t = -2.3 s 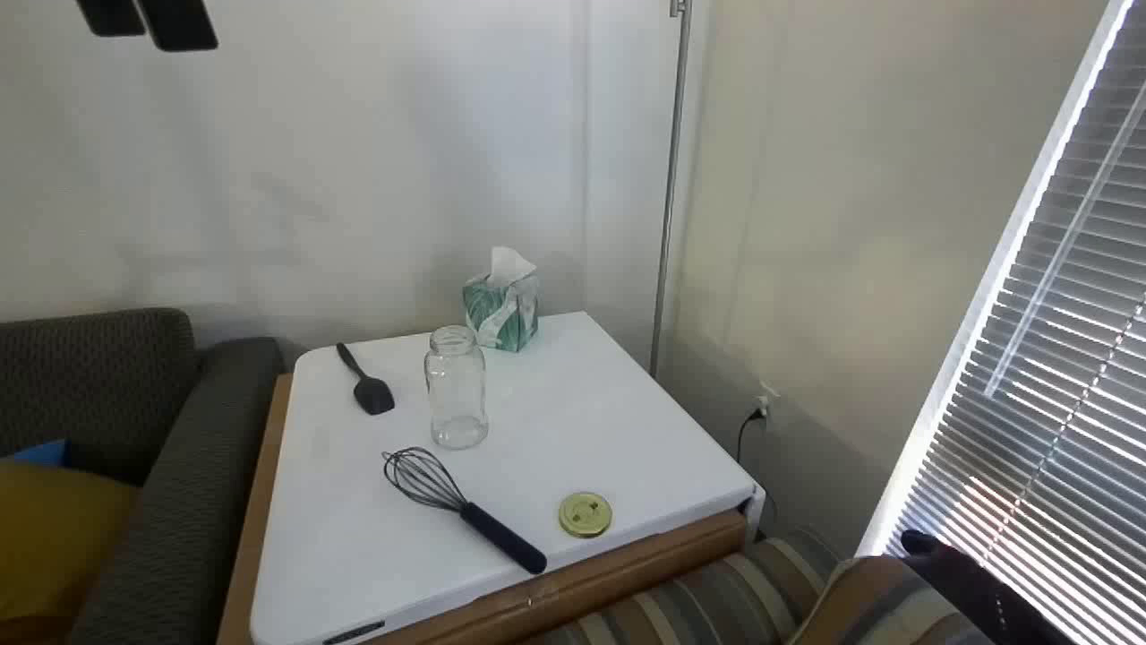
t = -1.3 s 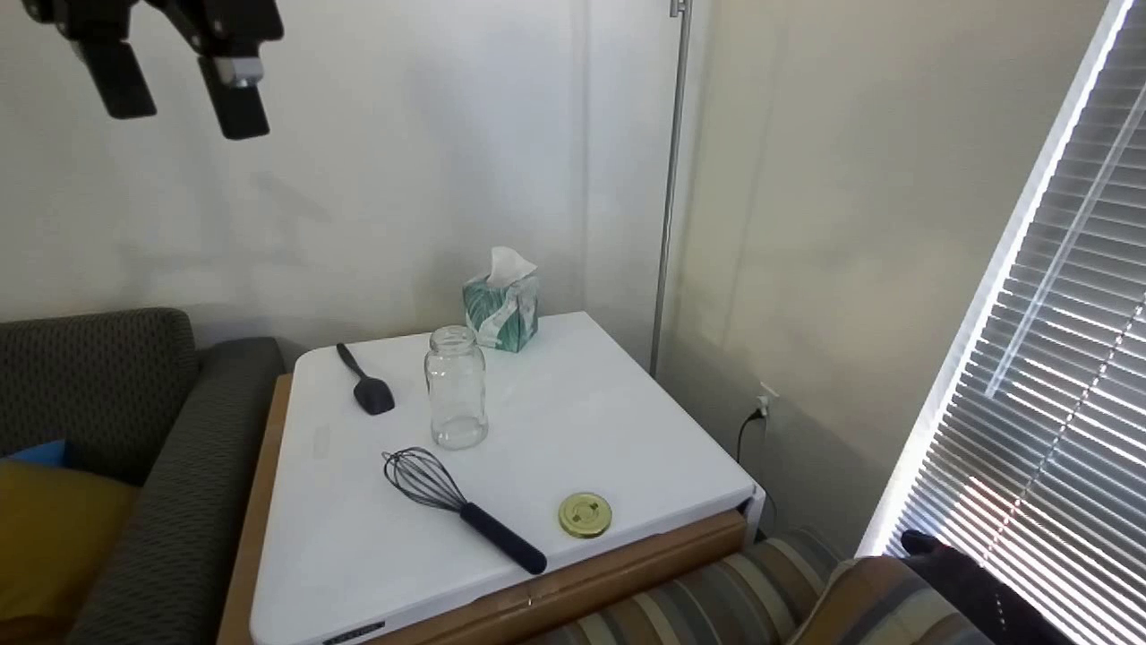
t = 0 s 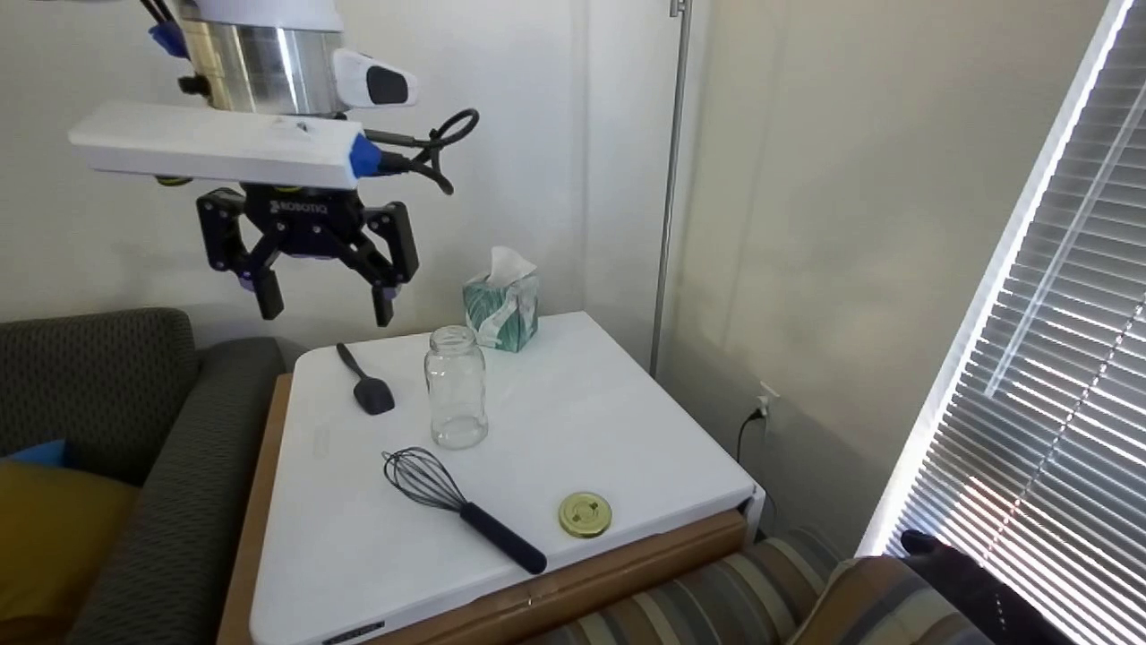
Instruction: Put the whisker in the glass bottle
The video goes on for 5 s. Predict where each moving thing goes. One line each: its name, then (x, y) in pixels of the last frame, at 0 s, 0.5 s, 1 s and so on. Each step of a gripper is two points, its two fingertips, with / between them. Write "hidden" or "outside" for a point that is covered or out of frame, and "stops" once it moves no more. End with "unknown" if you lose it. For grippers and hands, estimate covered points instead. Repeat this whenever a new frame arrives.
black two-finger gripper: (272, 317)/(383, 324) (284, 356)/(390, 360) (302, 353)/(403, 352) (309, 377)/(406, 371) (321, 400)/(419, 379) (329, 425)/(420, 398) (337, 451)/(418, 419) (345, 475)/(418, 439) (353, 492)/(423, 458) (359, 497)/(428, 464) (367, 487)/(435, 457)

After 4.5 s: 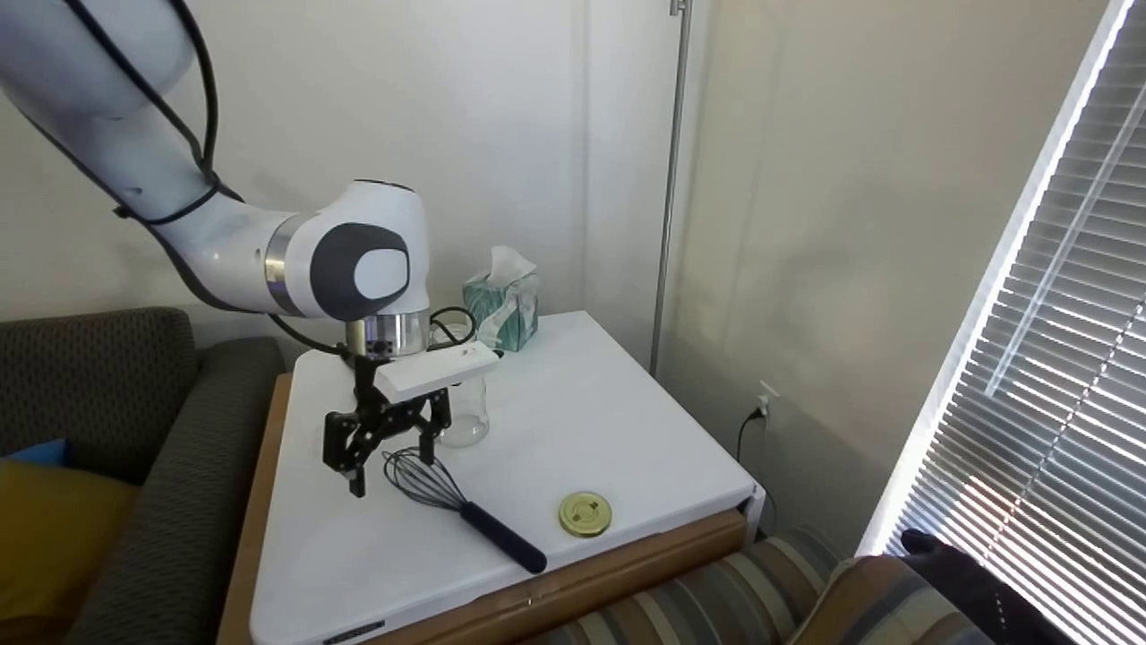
wire whisk with black handle: (460, 507) (460, 507) (460, 507) (460, 507) (457, 510) (452, 506) (446, 495) (494, 385) (535, 281) (527, 214) (484, 177)
black two-finger gripper: (360, 496)/(428, 464) (368, 487)/(435, 457) (377, 480)/(438, 452) (377, 482)/(431, 457) (379, 491)/(406, 477) (377, 487)/(389, 481) (369, 475)/(380, 469) (410, 380)/(421, 374) (447, 284)/(457, 279) (453, 187)/(462, 184) (428, 120)/(439, 116)

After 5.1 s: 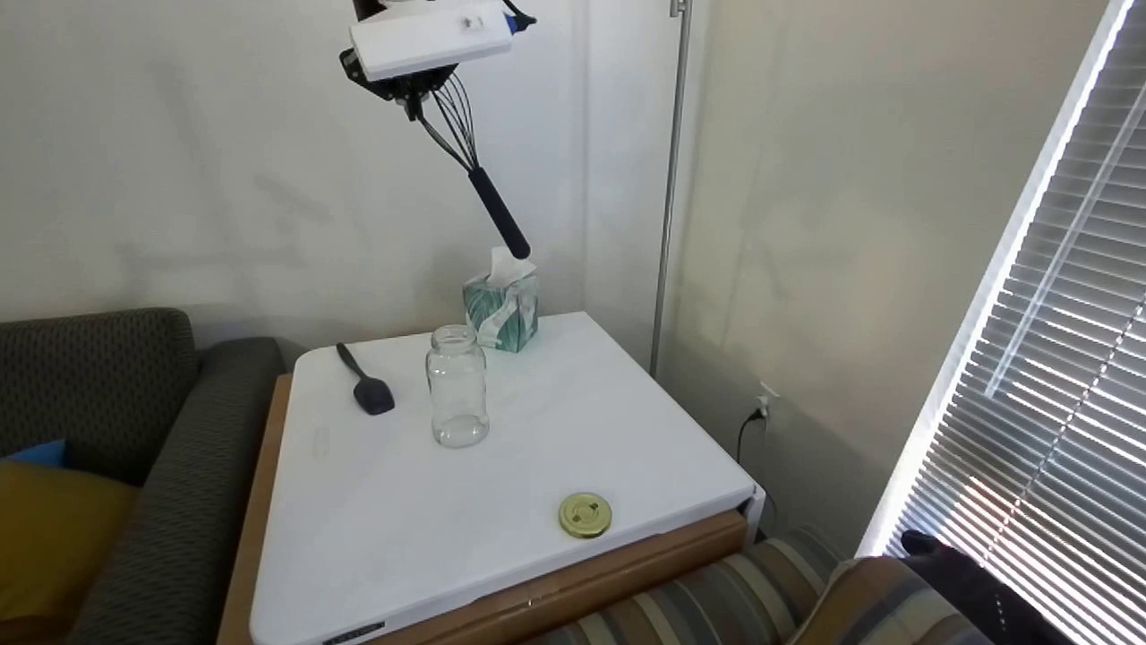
wire whisk with black handle: (473, 167) (474, 172) (462, 193) (446, 207) (429, 220) (425, 230) (433, 239) (440, 259) (446, 291) (447, 324) (446, 343)
black two-finger gripper: (421, 102)/(433, 99) (439, 96)/(451, 94) (441, 109)/(453, 109) (428, 121)/(441, 121) (416, 132)/(429, 133) (414, 142)/(426, 144) (421, 157)/(433, 159) (430, 181)/(442, 182) (441, 214)/(453, 215) (446, 250)/(458, 252) (446, 272)/(458, 274)

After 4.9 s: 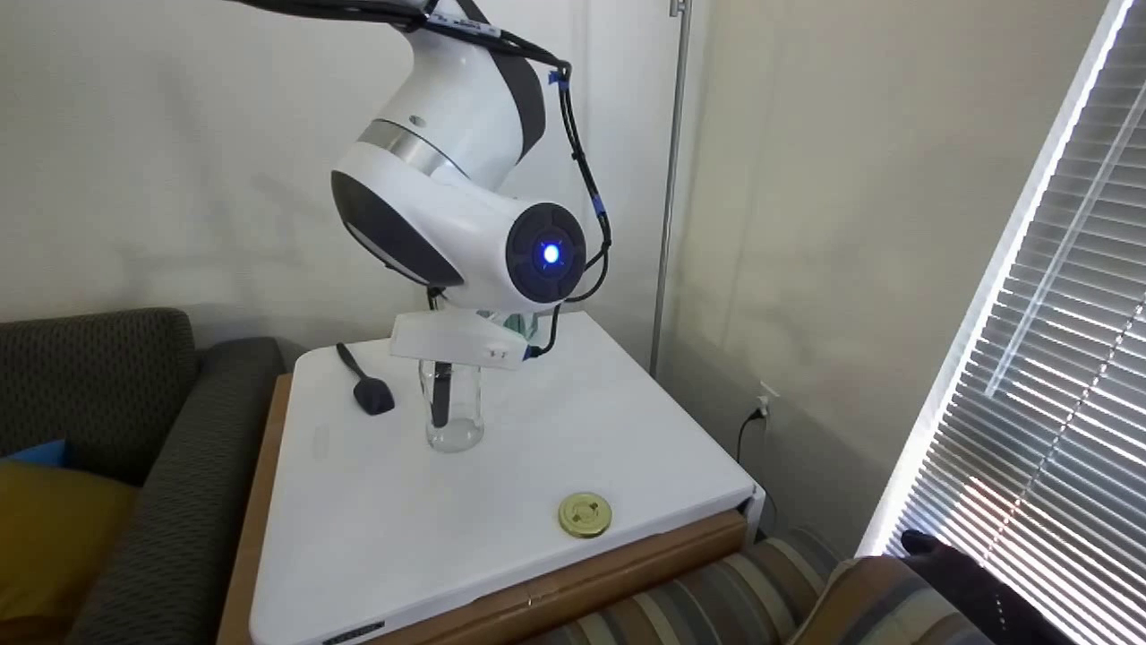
black two-finger gripper: (446, 269)/(458, 271) (446, 281)/(458, 283) (445, 292)/(459, 294) (436, 292)/(470, 296) (416, 290)/(489, 299) (405, 289)/(491, 299) (391, 300)/(477, 301) (387, 296)/(469, 286) (396, 299)/(471, 283) (405, 303)/(473, 280) (410, 305)/(475, 278)

